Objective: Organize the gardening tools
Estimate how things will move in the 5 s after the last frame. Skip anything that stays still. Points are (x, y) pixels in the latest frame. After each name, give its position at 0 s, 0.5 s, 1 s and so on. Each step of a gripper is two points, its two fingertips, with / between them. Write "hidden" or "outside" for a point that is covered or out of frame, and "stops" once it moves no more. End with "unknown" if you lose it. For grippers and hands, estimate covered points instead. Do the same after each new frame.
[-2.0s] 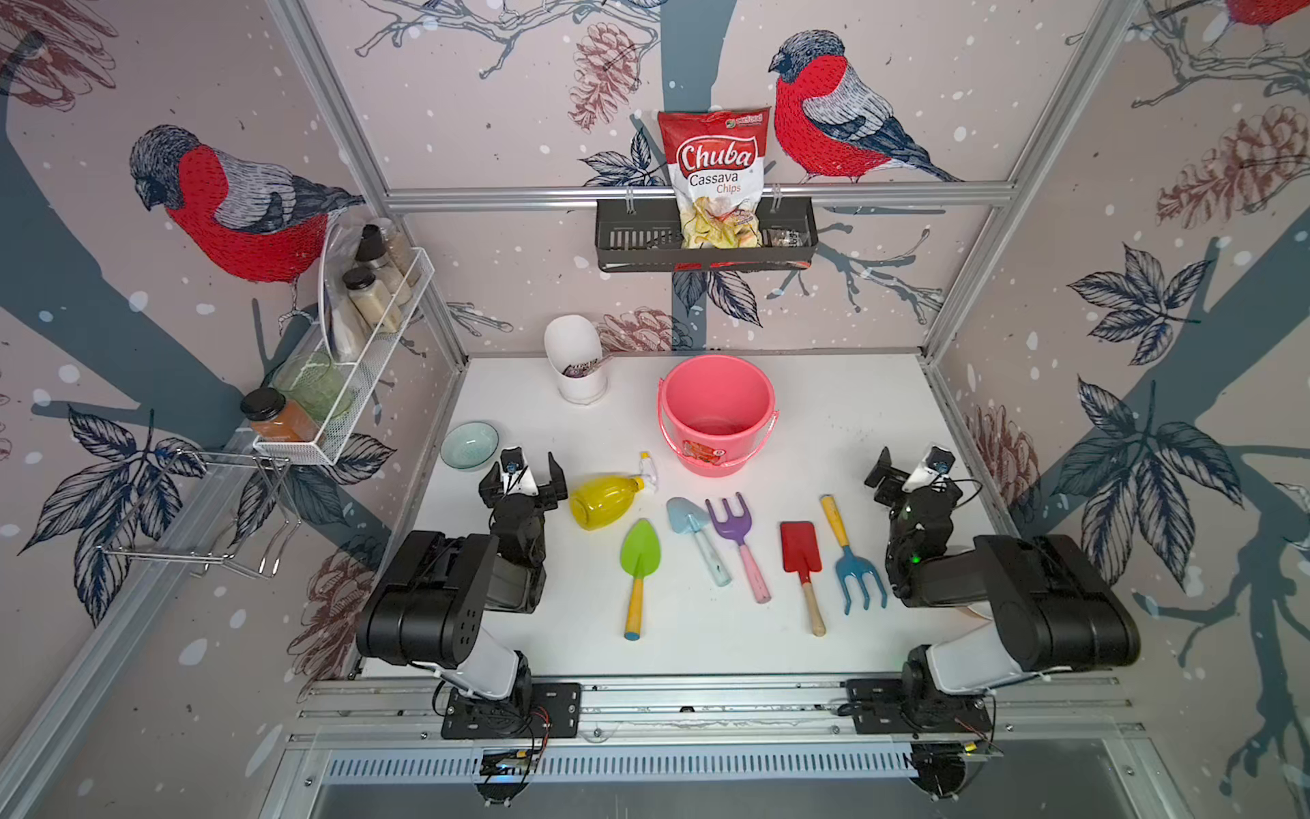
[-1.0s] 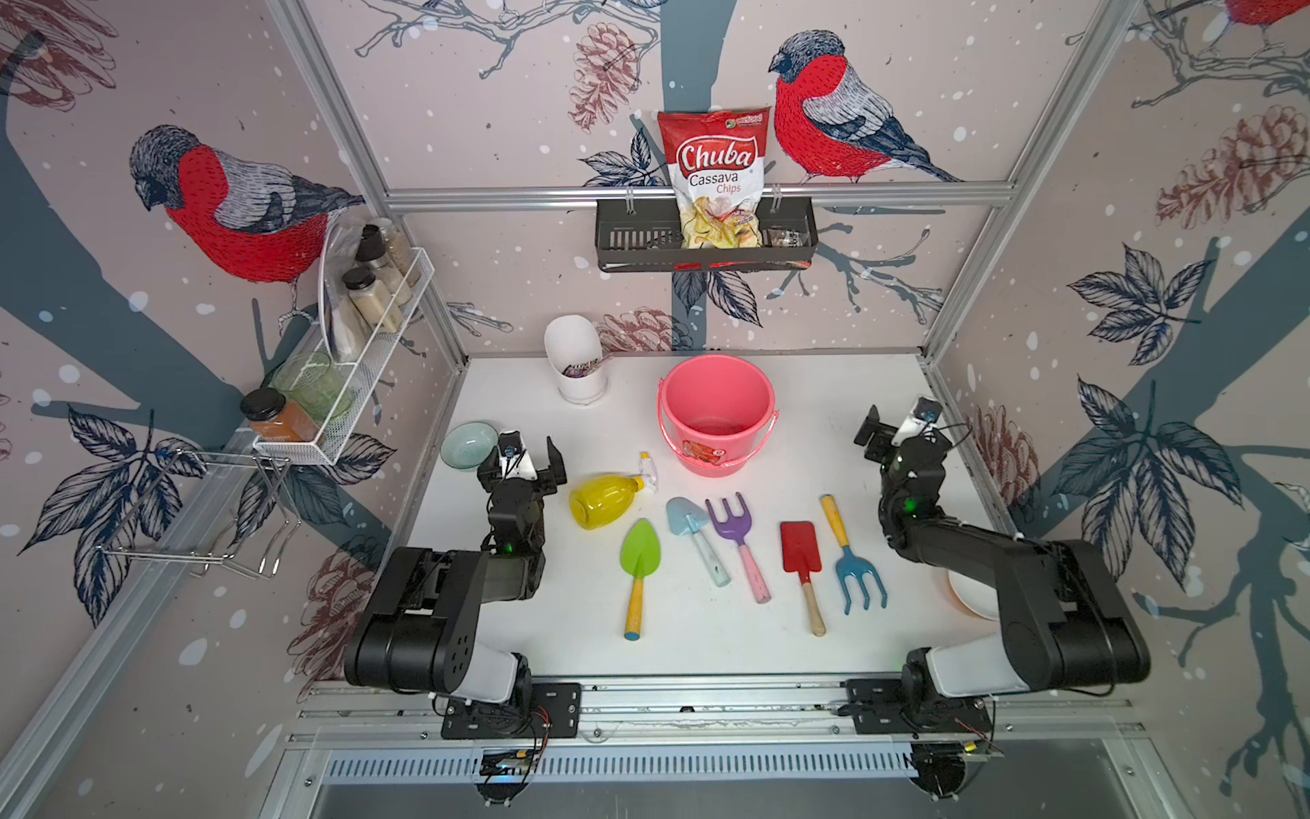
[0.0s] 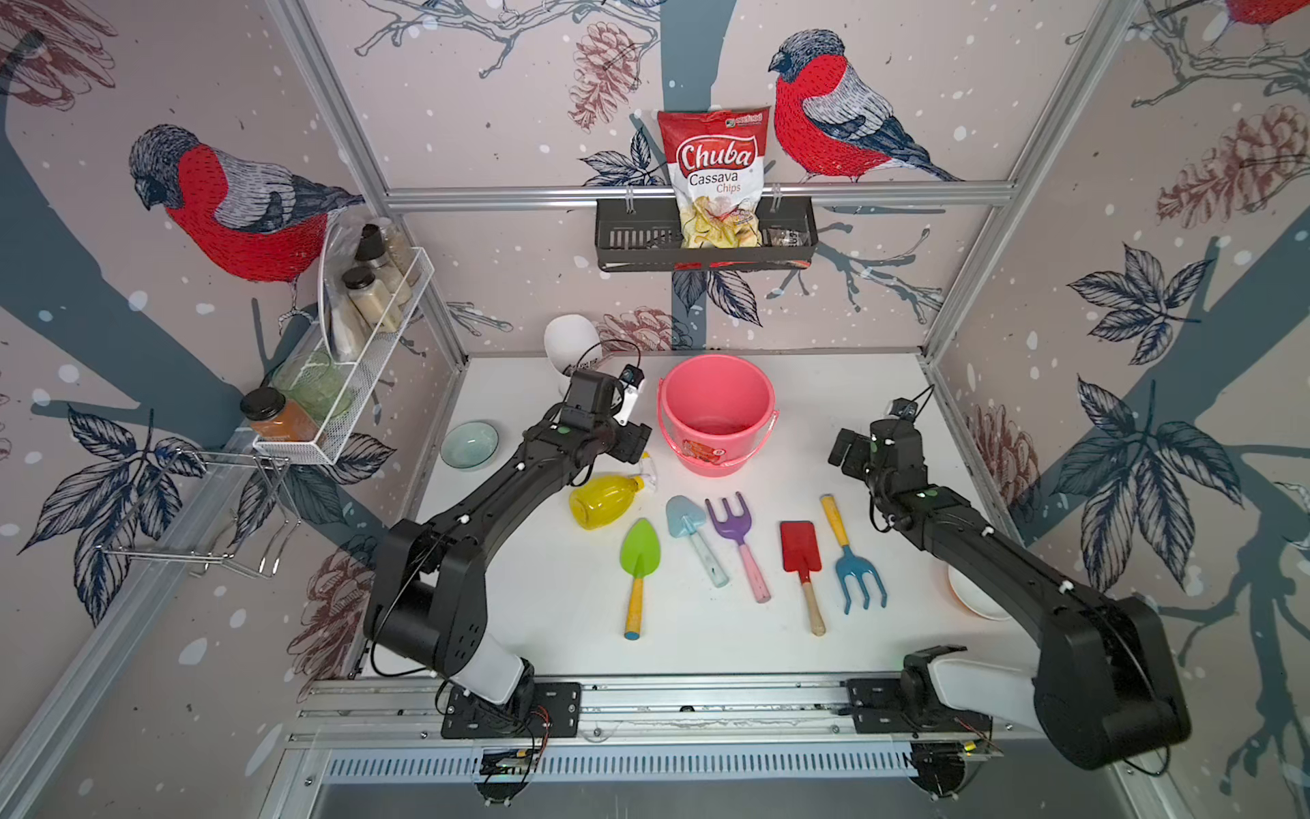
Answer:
yellow spray bottle: (610, 495) (610, 495) (609, 497) (608, 501) (607, 505) (604, 504) hidden (592, 463) (596, 451) stops
robot's left gripper: (612, 418)/(647, 435) (627, 463)/(654, 483) (630, 475)/(650, 495) (625, 480)/(642, 498) (623, 488)/(635, 502) (622, 479)/(631, 489) (605, 431)/(619, 438) (593, 418)/(608, 422) stops

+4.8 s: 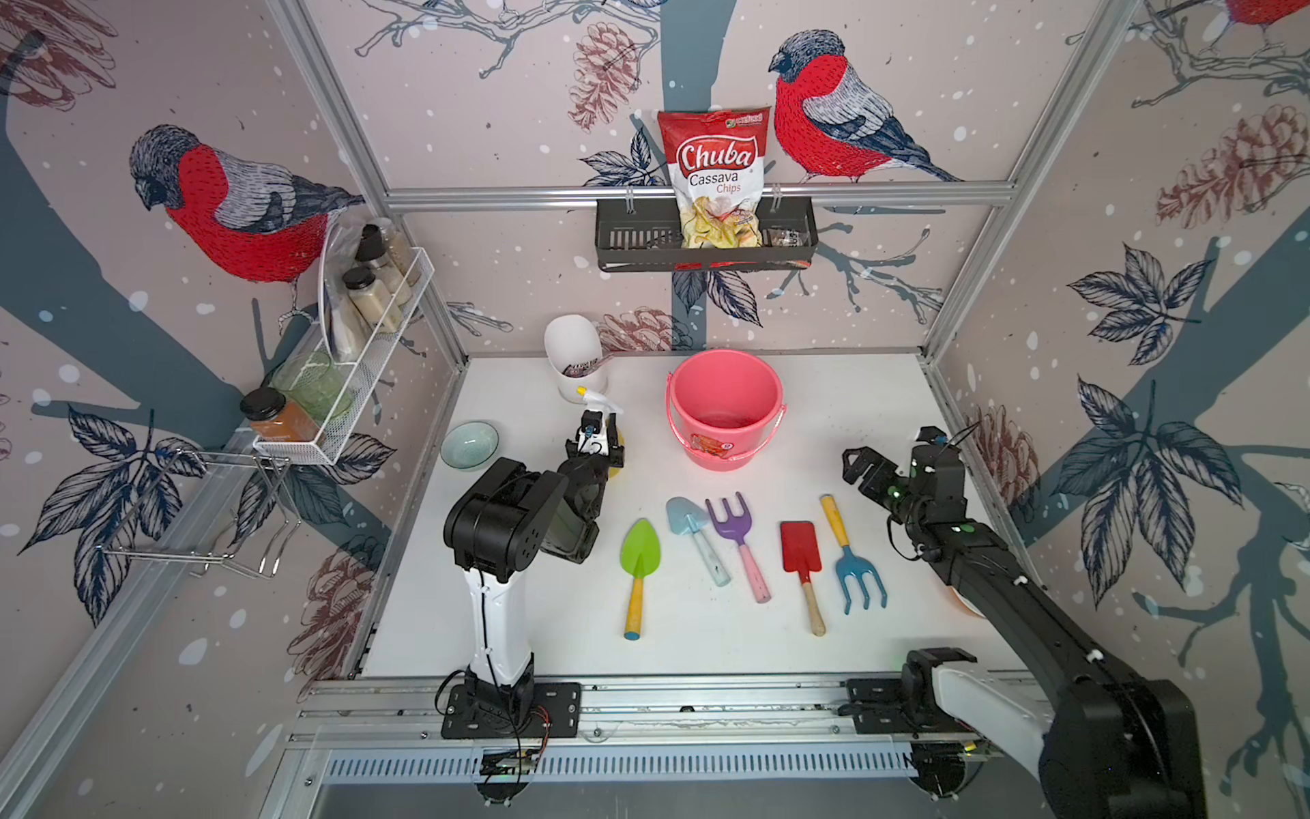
blue fork with yellow handle: (851, 559) (851, 559) (851, 559) (851, 559) (851, 559) (851, 559) (851, 559) (851, 559) (843, 557) (840, 546) (830, 519)
robot's left gripper: (598, 411)/(613, 412) (589, 414)/(615, 417) (573, 416)/(621, 420) (565, 427)/(615, 428) (566, 423)/(621, 425) (614, 469)/(661, 479) (644, 485)/(688, 500) (643, 482)/(686, 498) (643, 482)/(686, 498) (643, 482)/(686, 497) (658, 475)/(698, 493)
robot's right gripper: (847, 454)/(887, 479) (847, 451)/(886, 476) (847, 451)/(887, 476) (850, 445)/(889, 470) (841, 452)/(880, 475) (821, 489)/(866, 510) (821, 507)/(865, 524) (819, 512)/(855, 522) (821, 515)/(845, 520) (834, 510)/(842, 512) (840, 479)/(851, 482)

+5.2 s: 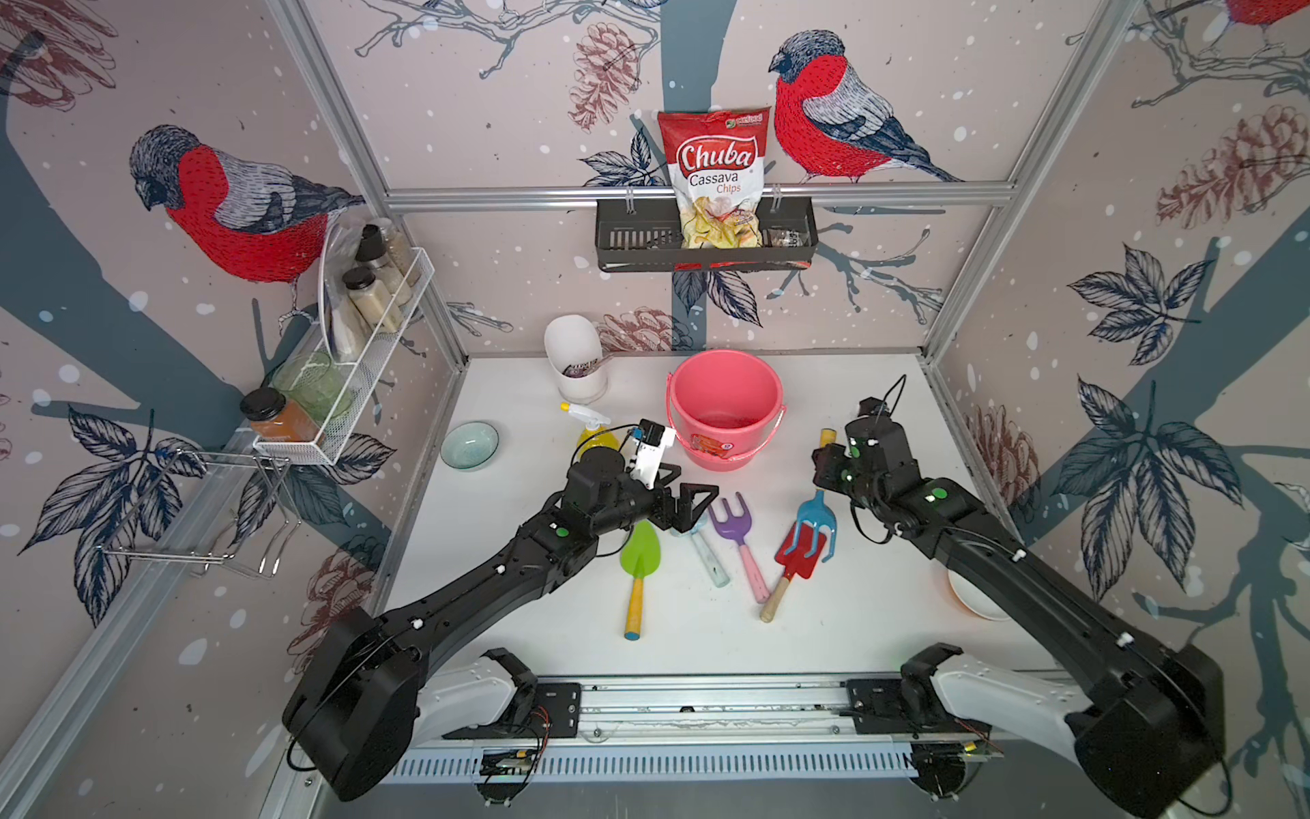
blue fork with yellow handle: (819, 502) (766, 465) (751, 461) (741, 455) (727, 455) (730, 464) (729, 494) (729, 509) (728, 521) (721, 527) (717, 527)
robot's left gripper: (682, 471)/(718, 491) (730, 484)/(755, 514) (728, 484)/(749, 503) (738, 492)/(740, 493) (718, 489)/(721, 491) (717, 495)/(719, 498) (708, 529)/(710, 532) (706, 541)/(708, 544) (701, 552)/(702, 555) stops
robot's right gripper: (818, 455)/(828, 458) (768, 416)/(778, 419) (754, 414)/(763, 418) (750, 414)/(759, 417) (773, 418)/(829, 418) (756, 513)/(794, 466) (762, 505)/(781, 465) (751, 515)/(759, 480) (748, 511)/(751, 490) (742, 514)/(742, 507) (738, 515)/(738, 509)

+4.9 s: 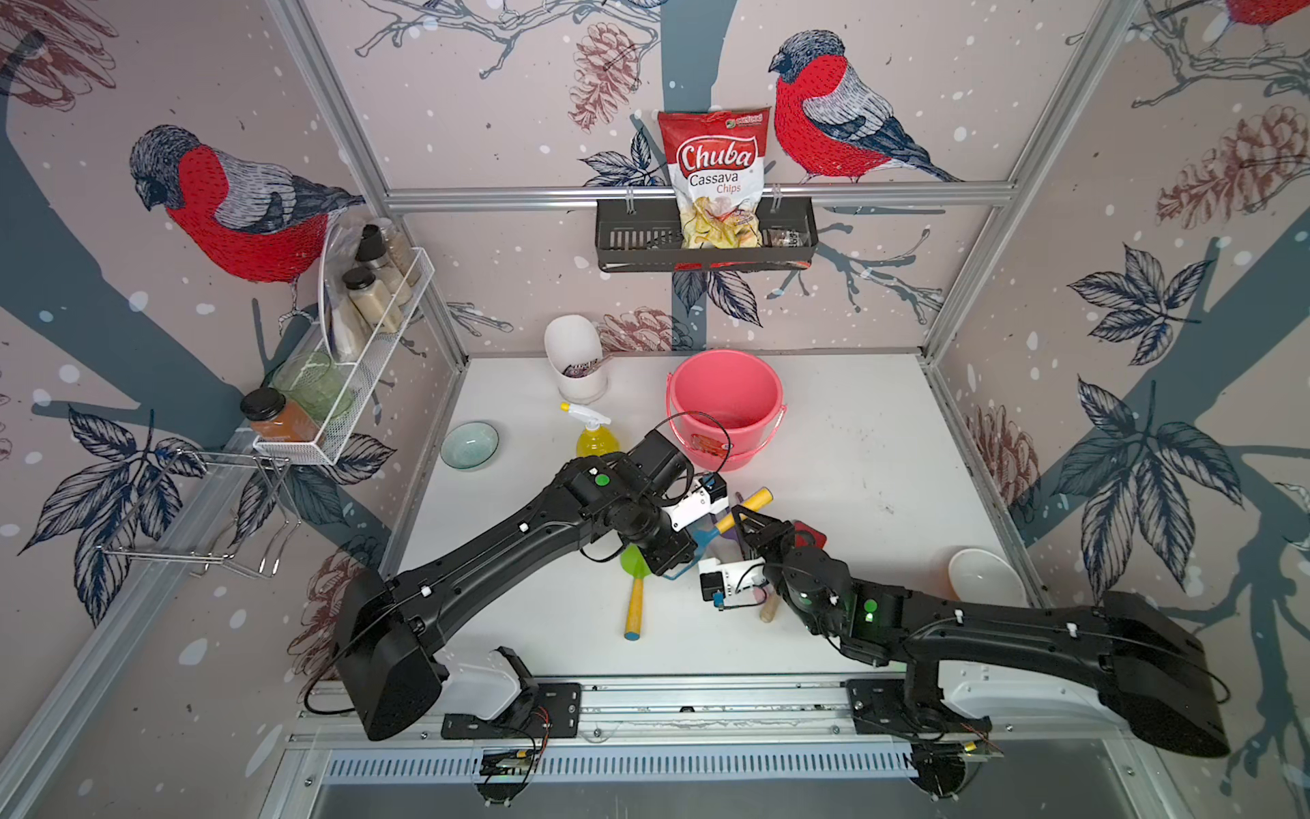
blue fork with yellow handle: (714, 530) (727, 512) (740, 436) (753, 366) (739, 351) (725, 360) (717, 374) stops
robot's left gripper: (690, 556)/(692, 559) (668, 497)/(698, 541) (630, 453)/(674, 493) (638, 454)/(683, 485) (636, 452)/(682, 481) (634, 456)/(679, 485) (633, 457)/(678, 484) (628, 464)/(674, 489) (625, 532)/(671, 545) (619, 567)/(660, 574) (625, 588)/(653, 593)
robot's right gripper: (738, 514)/(737, 508) (749, 507)/(750, 500) (764, 443)/(770, 436) (754, 375)/(764, 371) (732, 373)/(740, 371) (717, 380)/(725, 379) (713, 384)/(729, 382) (709, 379)/(740, 374) (724, 380)/(775, 376) (754, 404)/(803, 403) (767, 412)/(817, 414)

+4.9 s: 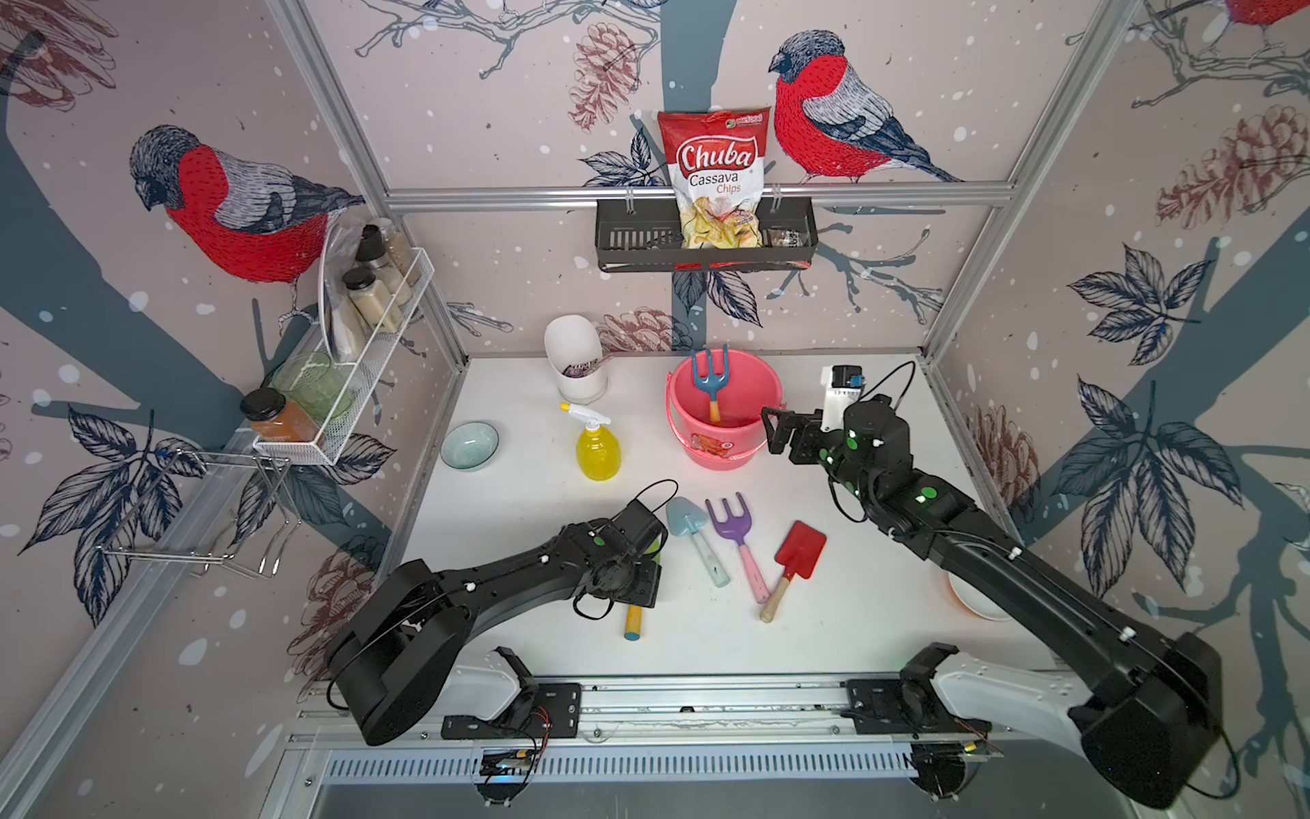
green trowel with yellow handle: (641, 571) (643, 571) (647, 549) (658, 469) (673, 388) (703, 363) (715, 364) (730, 378) (744, 400) stops
robot's left gripper: (623, 587)/(655, 592) (638, 589)/(644, 590) (642, 566)/(650, 568) (653, 480)/(662, 481) (669, 397)/(678, 398) (706, 363)/(714, 366) (719, 362)/(726, 365) (710, 367)/(726, 374) (691, 360)/(732, 375) (669, 402)/(720, 421) (640, 428)/(692, 443)
robot's right gripper: (765, 411)/(815, 412) (772, 416)/(821, 419) (780, 435)/(825, 442) (778, 469)/(819, 480) (778, 487)/(818, 499) (783, 488)/(823, 502) (788, 491)/(828, 506) (787, 493)/(826, 510) (777, 512)/(816, 527) (767, 562)/(806, 577) (772, 578)/(802, 595)

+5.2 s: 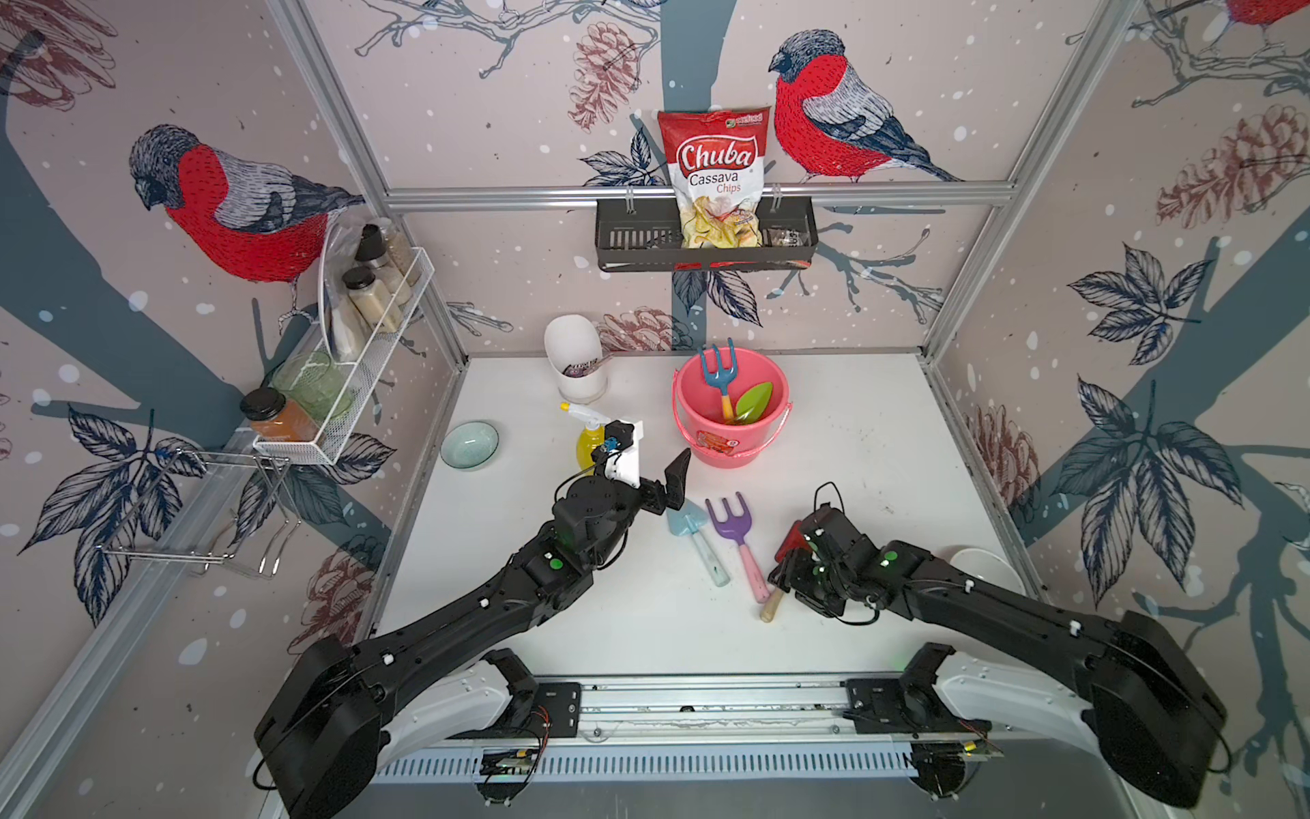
red shovel with wooden handle: (792, 565) (790, 565) (780, 562) (795, 532) (810, 439) (786, 367) (757, 367) (740, 371) (737, 388) stops
robot's left gripper: (637, 436)/(688, 451) (634, 438)/(686, 453) (631, 440)/(683, 455) (629, 440)/(681, 455) (638, 451)/(687, 467) (644, 470)/(691, 485) (644, 479)/(690, 492) (652, 489)/(697, 499) (661, 500)/(706, 504) (685, 530)/(730, 525) (685, 548)/(721, 544)
robot's right gripper: (771, 579)/(797, 595) (774, 577)/(793, 591) (773, 584)/(776, 586) (785, 555)/(790, 559) (800, 454)/(806, 457) (777, 375)/(783, 377) (746, 369)/(753, 369) (735, 382)/(756, 383) (734, 377)/(765, 381) (747, 380)/(798, 391) (799, 400)/(849, 418)

